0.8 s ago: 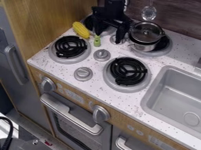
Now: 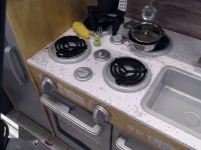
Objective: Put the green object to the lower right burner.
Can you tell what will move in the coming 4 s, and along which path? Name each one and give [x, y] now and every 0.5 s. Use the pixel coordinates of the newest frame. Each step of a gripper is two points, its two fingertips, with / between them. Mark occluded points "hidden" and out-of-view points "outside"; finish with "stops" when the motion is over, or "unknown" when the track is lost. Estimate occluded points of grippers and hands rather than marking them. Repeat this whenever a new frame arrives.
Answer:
green-handled toy spatula: [97, 37] [97, 37] [98, 37] [98, 37] [94, 33] [91, 34] [98, 60] [120, 68] [131, 74]
black robot gripper: [94, 31]/[114, 35] [87, 36]/[105, 38] [89, 41]/[103, 42] [93, 46]/[103, 47] [89, 43]/[98, 44] [85, 44]/[95, 45] [90, 70]/[100, 74] [112, 77]/[122, 81] [123, 86]/[133, 90]

